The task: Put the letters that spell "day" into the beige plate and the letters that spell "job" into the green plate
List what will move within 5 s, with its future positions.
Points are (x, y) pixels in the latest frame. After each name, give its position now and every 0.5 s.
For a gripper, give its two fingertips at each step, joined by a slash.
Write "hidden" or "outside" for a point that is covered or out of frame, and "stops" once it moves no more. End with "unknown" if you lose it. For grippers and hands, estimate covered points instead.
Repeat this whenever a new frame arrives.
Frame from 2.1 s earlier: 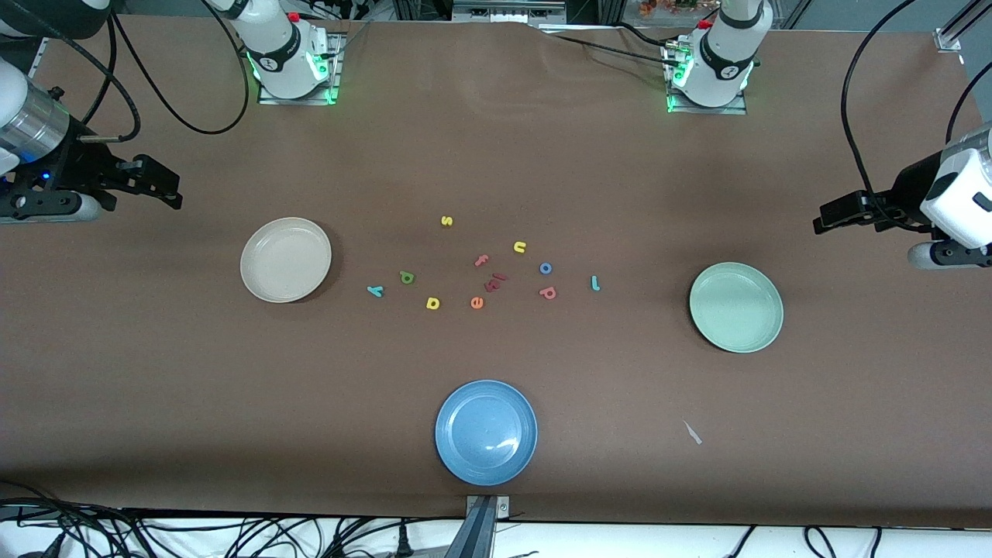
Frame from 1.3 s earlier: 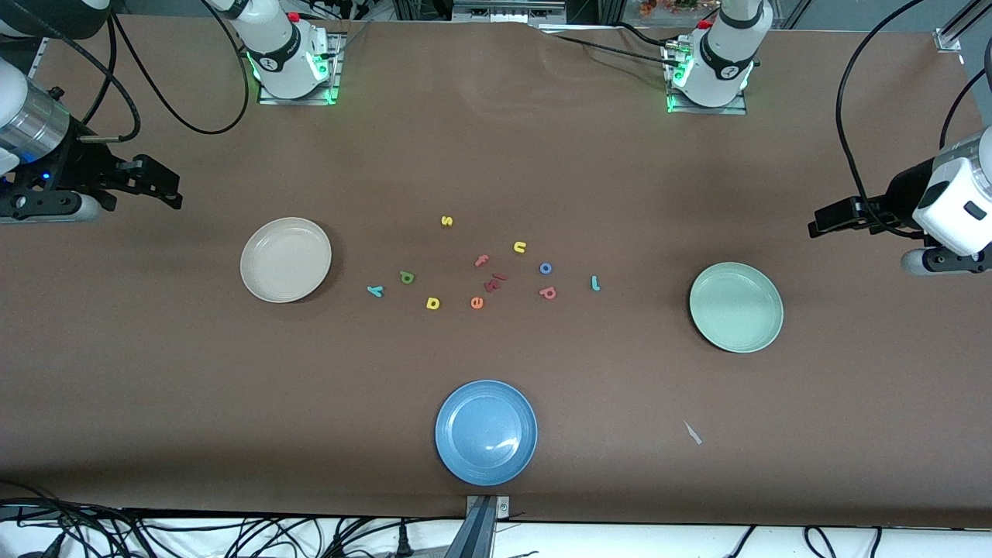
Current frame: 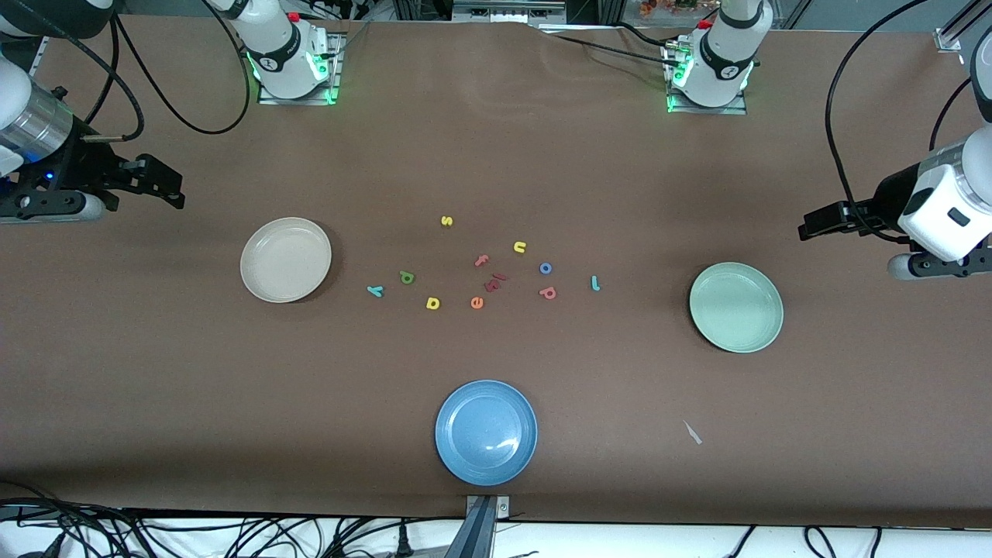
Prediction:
robot's left gripper: (802, 233)/(856, 229) (806, 242)/(861, 241) (806, 243)/(861, 243) (807, 248)/(863, 250) (814, 249)/(870, 250) (818, 249)/(872, 249) (818, 248)/(873, 249) (805, 246)/(861, 249) (711, 255)/(764, 254) (639, 296)/(685, 289) (584, 299)/(620, 292)
robot's right gripper: (120, 206)/(180, 204) (121, 206)/(181, 204) (122, 205)/(182, 203) (122, 205)/(182, 203) (123, 205)/(182, 203) (123, 205)/(183, 203) (123, 205)/(183, 203) (123, 205)/(183, 203) (162, 216)/(219, 213) (267, 259)/(316, 260) (346, 251)/(387, 263)

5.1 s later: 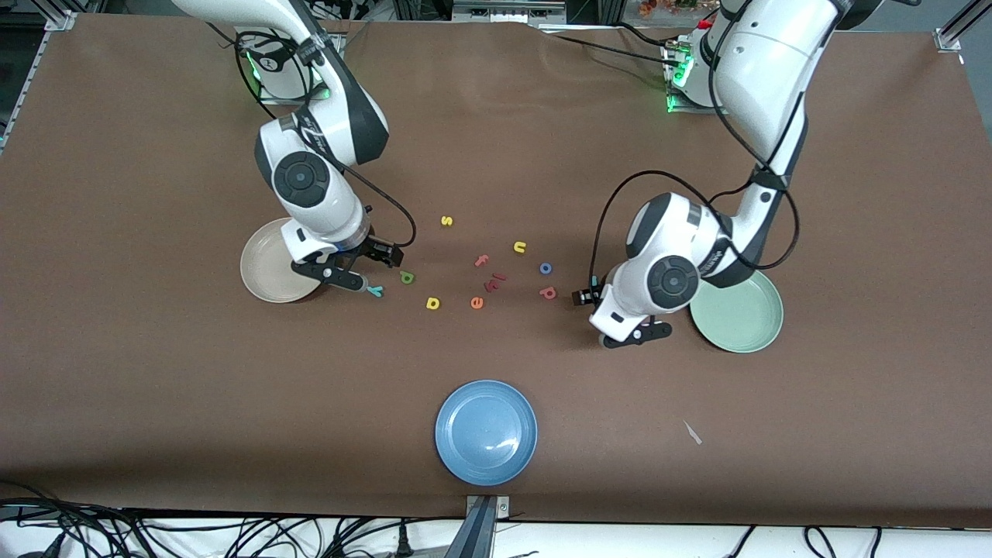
green letter d: (406, 277) (406, 277) (406, 277) (406, 277) (406, 277) hidden hidden hidden hidden (288, 259) (288, 259)
teal letter j: (595, 284) hidden hidden hidden hidden hidden hidden hidden (725, 307) stops
robot's left gripper: (582, 296)/(617, 289) (575, 290)/(604, 283) (582, 285)/(601, 280) (592, 286)/(595, 285) (665, 283)/(669, 282) (727, 297)/(731, 296) (721, 304)/(734, 304) (683, 309)/(725, 304) (603, 295)/(645, 284) (566, 278)/(607, 268) (554, 267)/(592, 252)
robot's right gripper: (349, 251)/(389, 264) (379, 257)/(406, 272) (392, 264)/(416, 281) (399, 267)/(420, 282) (401, 272)/(415, 282) (393, 275)/(405, 284) (308, 267)/(323, 275) (274, 249)/(295, 258) (297, 257)/(336, 270) (381, 286)/(419, 299) (414, 303)/(438, 311)

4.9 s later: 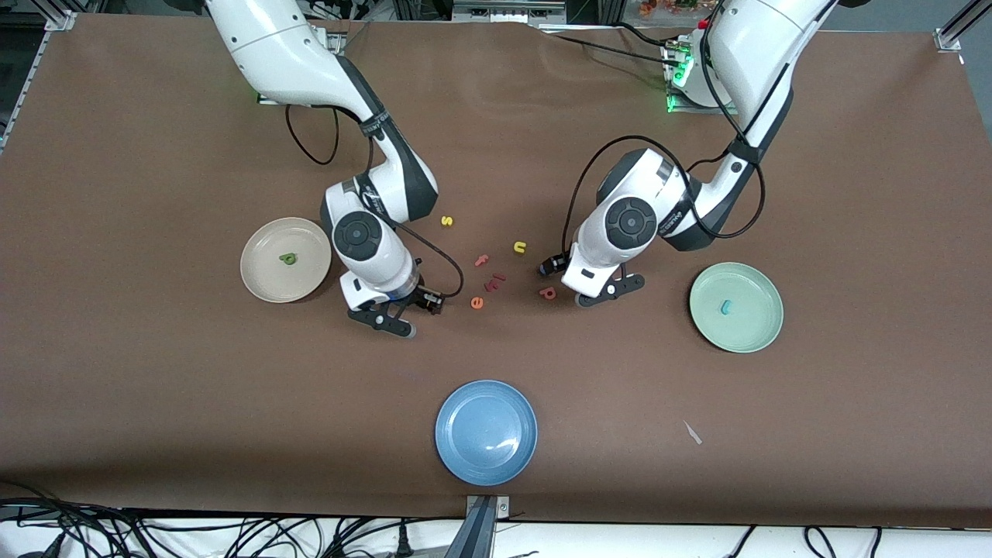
robot's left gripper: (554, 268)/(593, 254) (546, 274)/(579, 254) (541, 285)/(569, 264) (534, 278)/(559, 260) (533, 277)/(553, 262) (536, 274)/(545, 267) (540, 279)/(548, 274) (618, 278)/(629, 273) (722, 281)/(733, 277) (762, 278)/(774, 276) (776, 287)/(787, 286)
robot's right gripper: (409, 302)/(433, 310) (421, 301)/(445, 308) (426, 304)/(437, 307) (394, 302)/(406, 305) (331, 281)/(343, 283) (284, 245)/(298, 247) (270, 243)/(310, 248) (313, 263)/(352, 267) (356, 281)/(379, 283) (361, 285)/(384, 288) (363, 288)/(381, 291)

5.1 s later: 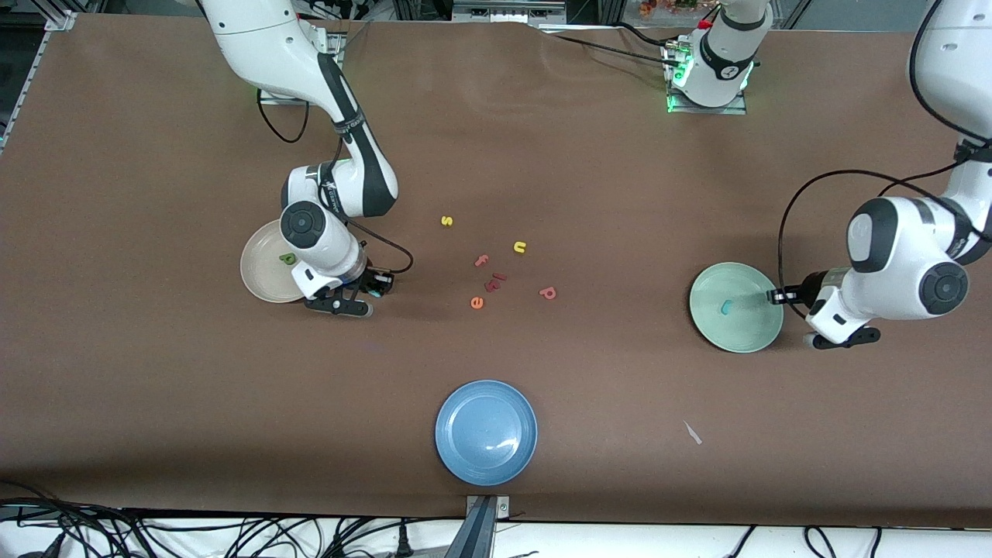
teal letter y: (375, 290) (337, 279) (299, 269) (263, 259) stops
robot's left gripper: (769, 297)/(780, 295) (757, 310)/(774, 307) (711, 318)/(751, 310) (576, 303)/(612, 288) (546, 298)/(579, 282) (535, 297)/(566, 281) (534, 298)/(562, 284) (534, 299)/(560, 285) (534, 299)/(560, 286) (535, 299)/(557, 288) (538, 298)/(551, 291)
robot's right gripper: (366, 289)/(380, 291) (343, 284)/(358, 285) (262, 254)/(277, 253) (250, 249)/(278, 247) (224, 260)/(266, 254) (180, 243)/(234, 236) (201, 236)/(256, 233) (176, 238)/(229, 237) (122, 181)/(179, 180) (132, 202)/(188, 201) (124, 210)/(182, 209)

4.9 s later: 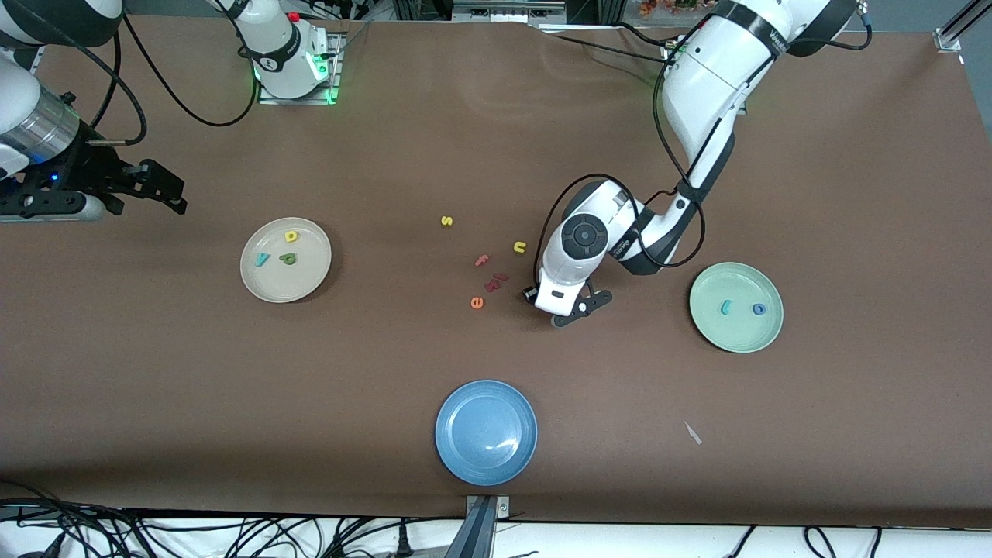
robot's left gripper: (537, 298)/(554, 290) (544, 302)/(557, 296) (655, 290)/(671, 283) (720, 296)/(735, 292) (703, 308)/(726, 302) (772, 302)/(822, 292) (835, 254)/(897, 251) (841, 257)/(905, 254) (841, 258)/(905, 255) (836, 254)/(902, 252) (832, 248)/(898, 247)

